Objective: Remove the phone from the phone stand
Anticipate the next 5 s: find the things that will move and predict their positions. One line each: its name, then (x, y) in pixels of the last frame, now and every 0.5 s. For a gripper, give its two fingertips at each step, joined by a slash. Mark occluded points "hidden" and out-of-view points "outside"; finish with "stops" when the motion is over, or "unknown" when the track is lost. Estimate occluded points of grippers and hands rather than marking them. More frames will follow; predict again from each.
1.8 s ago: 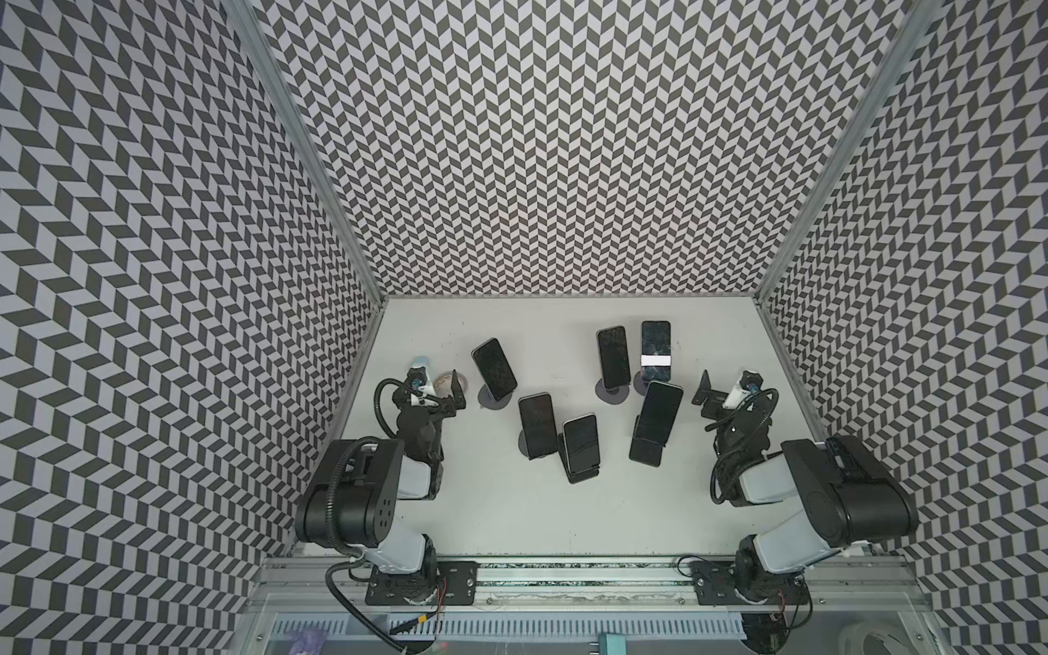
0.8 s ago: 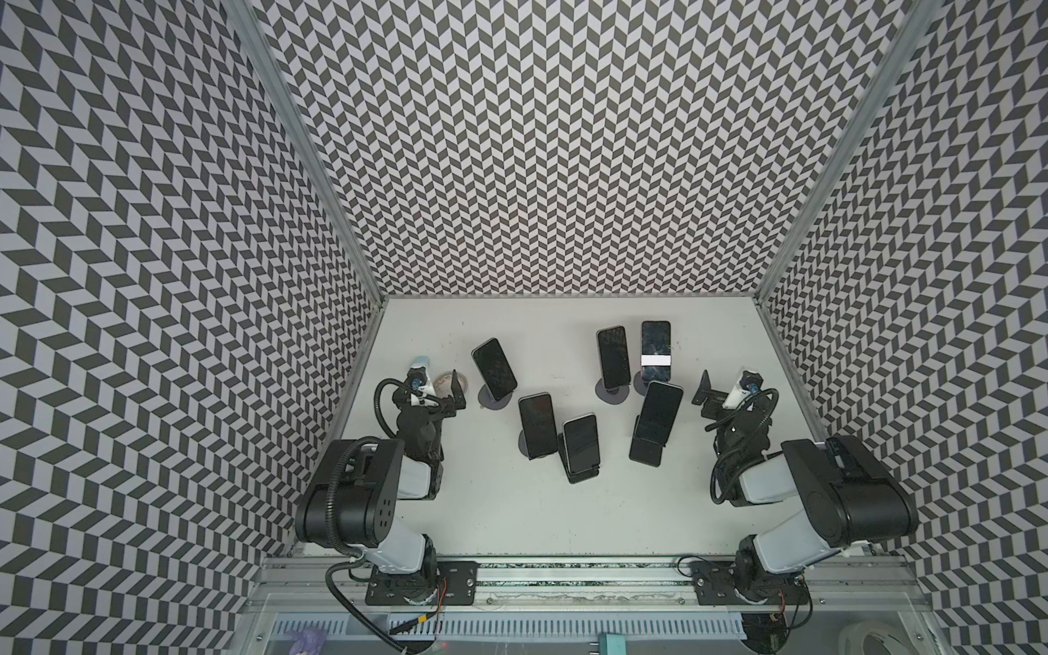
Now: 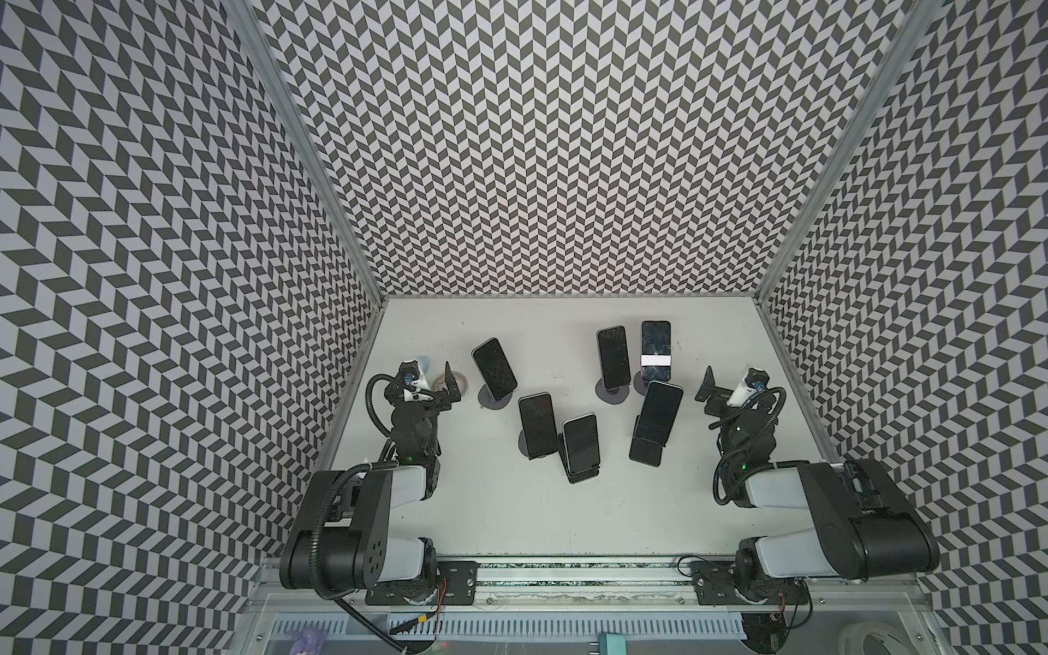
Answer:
robot's left gripper: (404, 371)/(447, 364) (396, 355)/(441, 347) (386, 332)/(435, 325) (402, 311)/(453, 307) (443, 308)/(489, 309) (484, 342)/(524, 348) (463, 383)/(504, 386) (459, 389)/(503, 387) (455, 402)/(496, 405) (468, 404)/(507, 415) (492, 410)/(527, 427)
robot's right gripper: (708, 368)/(752, 378) (717, 346)/(764, 357) (722, 335)/(771, 343) (718, 311)/(766, 321) (681, 321)/(724, 328) (659, 357)/(700, 358) (641, 398)/(680, 390) (619, 413)/(657, 399) (587, 451)/(621, 428) (585, 452)/(621, 437) (578, 454)/(616, 442)

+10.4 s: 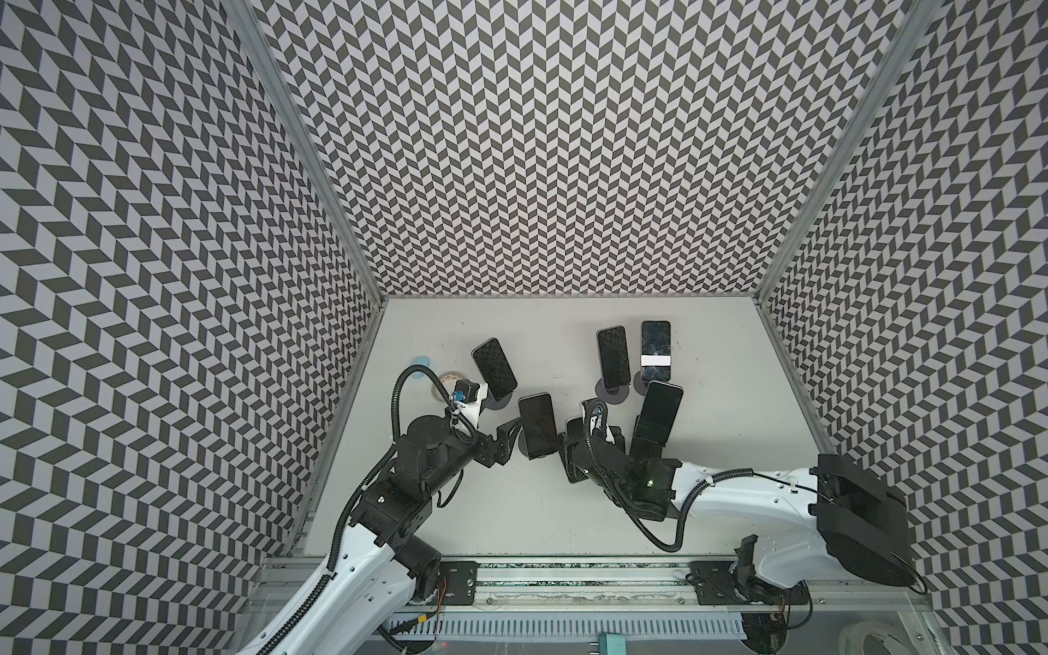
black smartphone: (583, 444) (584, 444) (586, 442) (602, 438) (628, 435) (655, 431) (687, 424) (719, 417) (745, 411) stops
robot's left gripper: (487, 403)/(522, 419) (487, 403)/(521, 419) (486, 403)/(521, 419) (487, 403)/(521, 419) (490, 405)/(523, 421) (505, 399)/(536, 419) (559, 375)/(589, 404) (610, 360)/(636, 394) (635, 363)/(658, 400) (652, 391)/(672, 428) (671, 432)/(689, 473)
robot's right gripper: (565, 436)/(596, 428) (566, 436)/(597, 428) (567, 437)/(598, 428) (569, 429)/(600, 420) (588, 427)/(620, 417) (636, 418)/(671, 412) (681, 396)/(719, 395) (716, 385)/(754, 390) (738, 391)/(771, 404) stops

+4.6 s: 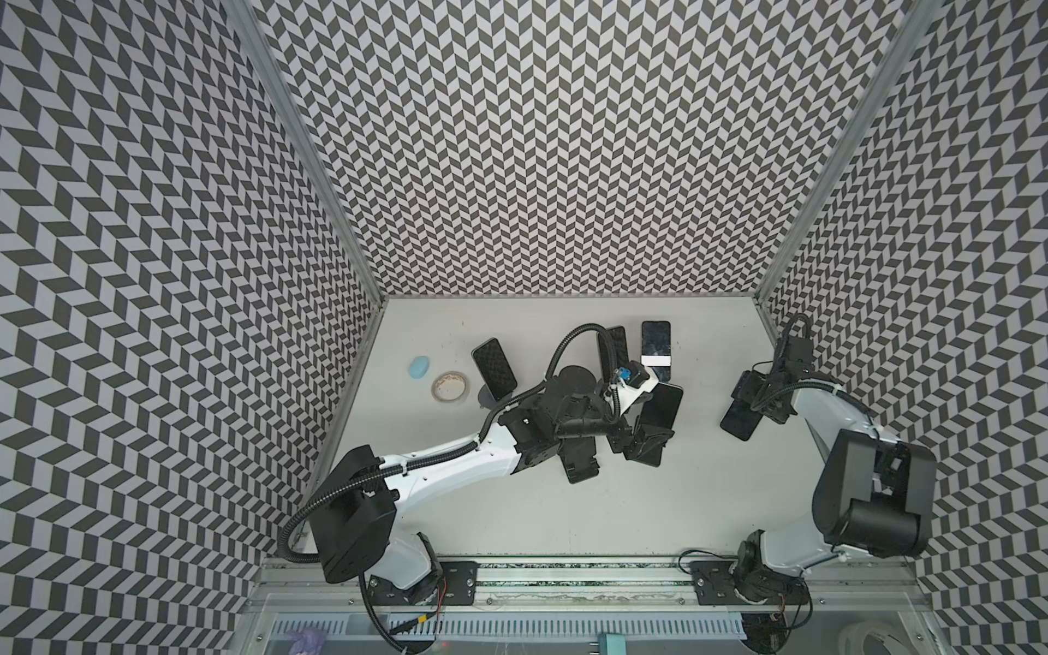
robot's left gripper: (654, 398)/(674, 434) (670, 432)/(688, 472) (668, 434)/(687, 473) (669, 438)/(687, 475) (668, 437)/(687, 473) (668, 437)/(687, 474) (668, 437)/(686, 474) (666, 433)/(686, 471) (662, 421)/(682, 459) (653, 403)/(674, 441) (647, 397)/(669, 435)
robot's right gripper: (737, 392)/(765, 408) (741, 393)/(768, 409) (749, 398)/(777, 413) (755, 394)/(783, 410) (756, 392)/(783, 407) (754, 392)/(783, 408) (752, 390)/(784, 409) (768, 363)/(805, 387) (761, 338)/(797, 359) (727, 339)/(762, 351) (705, 340)/(736, 350)

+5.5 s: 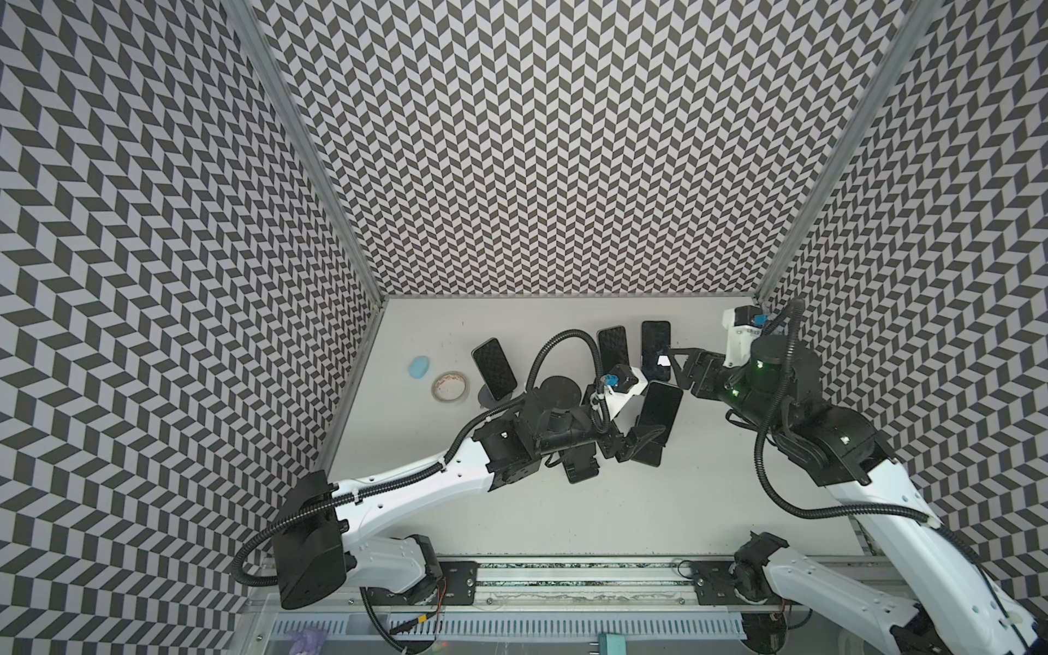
robot's left gripper: (640, 391)/(663, 428) (619, 371)/(647, 402) (582, 397)/(616, 419) (546, 412)/(582, 428) (548, 439)/(583, 453) (527, 442)/(562, 452) (515, 441)/(552, 451) (499, 443)/(537, 454) stops
robot's right gripper: (670, 352)/(700, 358) (645, 371)/(677, 373) (653, 384)/(684, 381) (642, 425)/(666, 419) (626, 440)/(652, 432) (591, 455)/(624, 441) (570, 455)/(605, 439) (560, 453)/(594, 437) (559, 448)/(593, 434) (565, 444)/(594, 433) (573, 435)/(601, 426)

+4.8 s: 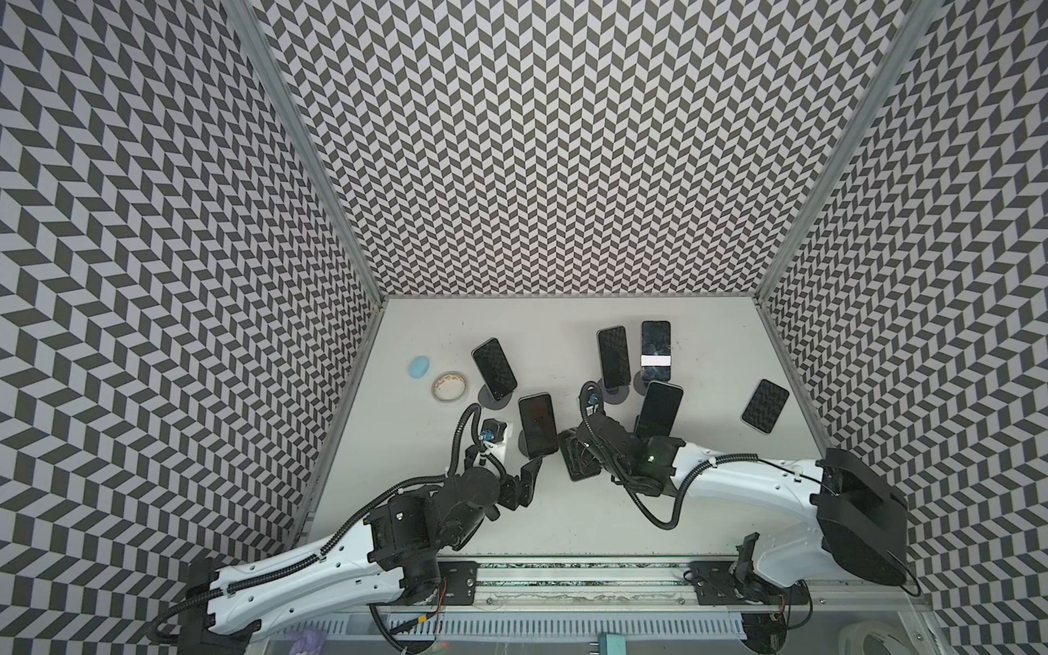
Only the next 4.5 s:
black folding phone stand: (580, 454) (593, 432) (582, 412) (570, 392) (562, 379) (555, 370) stops
robot's left gripper: (504, 443)/(541, 458) (506, 444)/(542, 460) (510, 446)/(546, 461) (510, 446)/(547, 461) (510, 446)/(547, 461) (510, 445)/(546, 460) (508, 444)/(544, 458) (505, 445)/(542, 458) (510, 437)/(548, 450) (513, 427)/(559, 440)
robot's right gripper: (568, 441)/(596, 431) (581, 420)/(609, 412) (570, 399)/(596, 390) (560, 379)/(586, 369) (552, 367)/(577, 358) (543, 357)/(567, 349) (537, 351)/(565, 341) (535, 341)/(567, 331) (562, 313)/(599, 304) (606, 367)/(640, 361)

